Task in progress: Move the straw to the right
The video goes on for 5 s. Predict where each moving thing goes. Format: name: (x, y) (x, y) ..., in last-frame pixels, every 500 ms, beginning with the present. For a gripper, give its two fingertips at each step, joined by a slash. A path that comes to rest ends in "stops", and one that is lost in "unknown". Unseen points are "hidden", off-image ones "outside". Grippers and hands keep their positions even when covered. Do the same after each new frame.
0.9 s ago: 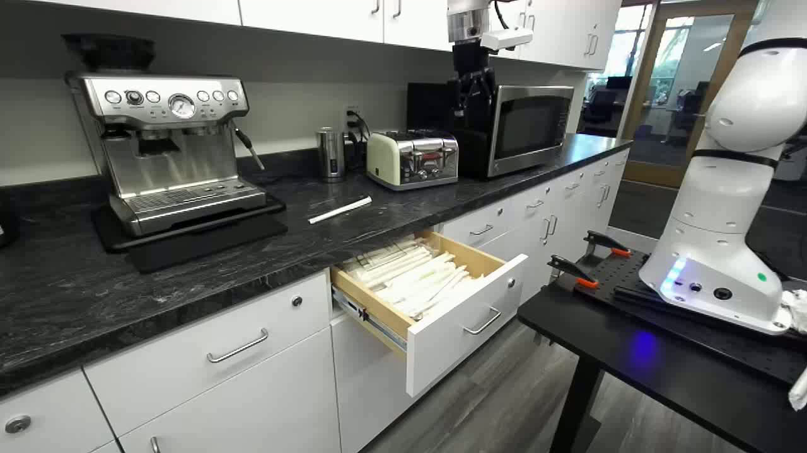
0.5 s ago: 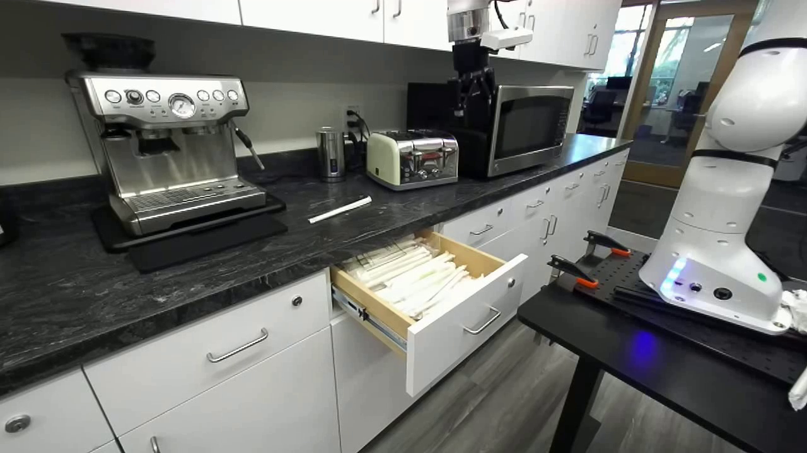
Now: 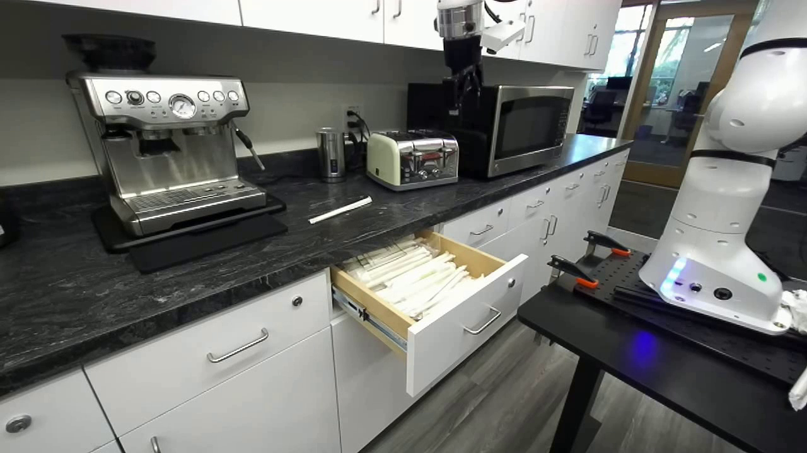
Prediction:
gripper: (472, 110)/(456, 124) (438, 108)/(431, 124) (424, 109)/(422, 125) (400, 116)/(411, 128) (398, 117)/(410, 128) (398, 116)/(410, 128) (387, 122)/(405, 132) (358, 145)/(383, 153) (353, 158)/(378, 166) (341, 168)/(363, 180) (344, 184)/(365, 195)

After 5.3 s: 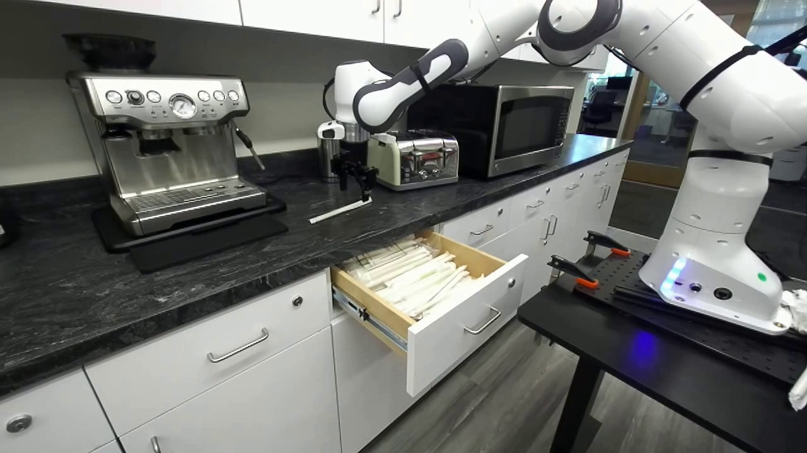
white paper-wrapped straw: (340, 210) (342, 210) (343, 210) (342, 207) (350, 186) (370, 178) (382, 177) (388, 181) (393, 189) (395, 198) (395, 198)
gripper: (344, 190)/(365, 200) (344, 200)/(362, 208) (348, 209)/(354, 212) (349, 207)/(349, 208) (359, 184)/(360, 184) (371, 182)/(371, 183) (396, 179)/(396, 180) (397, 185)/(396, 185) (397, 185)/(396, 185) (401, 174)/(393, 179) (400, 158)/(388, 165)

